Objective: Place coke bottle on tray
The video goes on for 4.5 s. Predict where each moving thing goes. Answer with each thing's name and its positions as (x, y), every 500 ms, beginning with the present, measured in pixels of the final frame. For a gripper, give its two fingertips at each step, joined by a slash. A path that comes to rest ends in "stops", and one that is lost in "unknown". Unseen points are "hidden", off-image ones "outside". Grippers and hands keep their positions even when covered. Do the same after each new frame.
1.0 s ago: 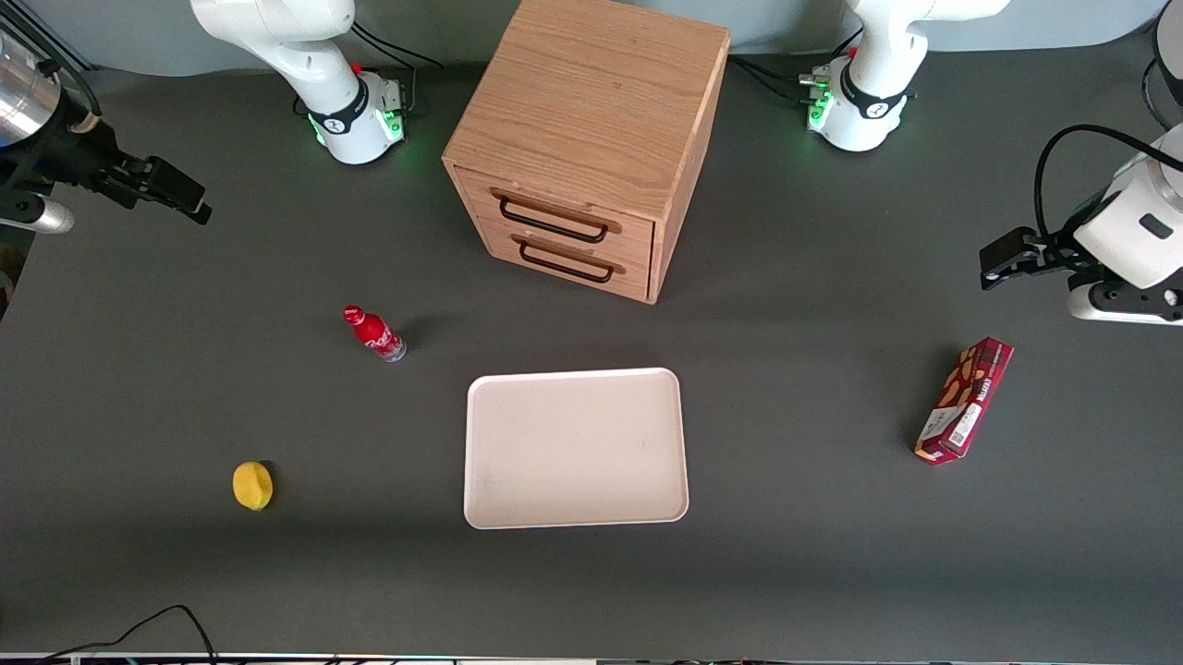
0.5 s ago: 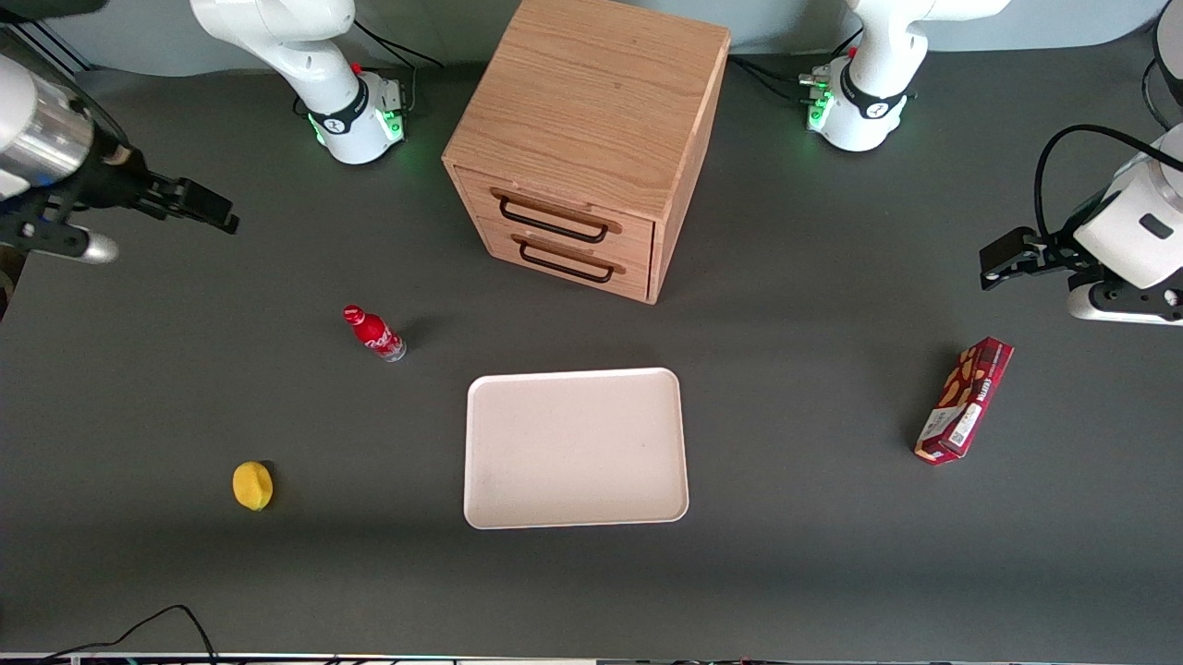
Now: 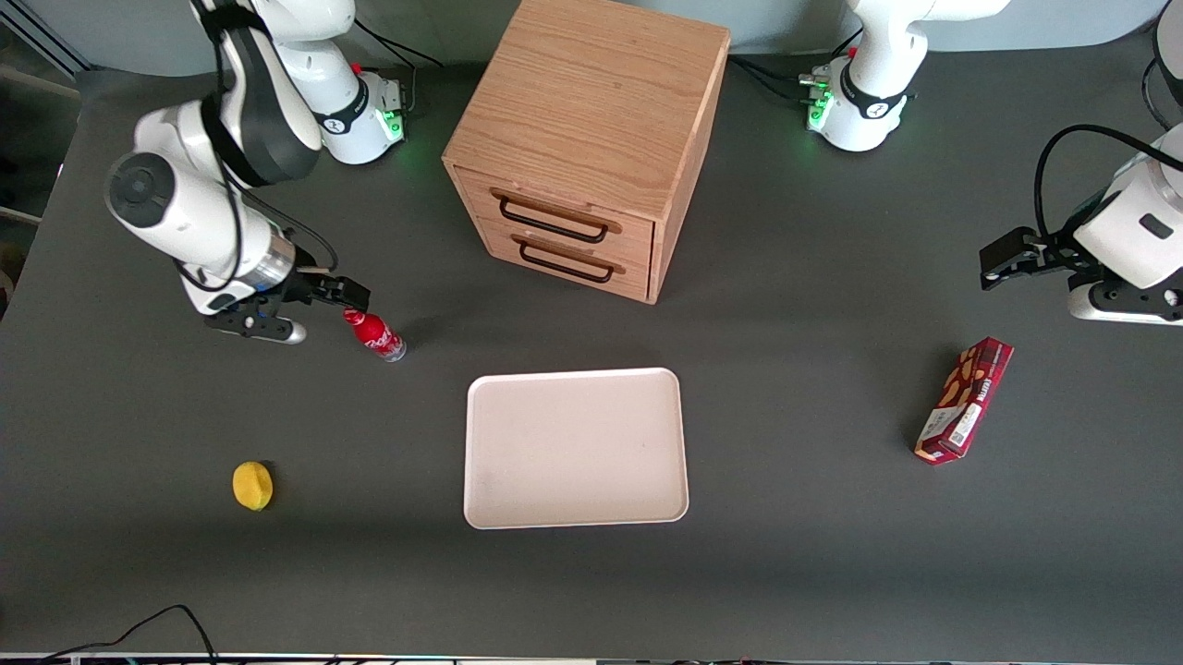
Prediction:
red coke bottle: (375, 334) (375, 334) (375, 334) (316, 301) (377, 347) (468, 450) (486, 471) stops
gripper: (315, 301)/(366, 309) (343, 321)/(377, 327) (351, 322)/(369, 325) (280, 285)/(303, 288) (336, 332)/(358, 341) (457, 449)/(473, 462) (454, 452)/(484, 478) (317, 361)/(380, 387) (169, 243)/(235, 257) unknown

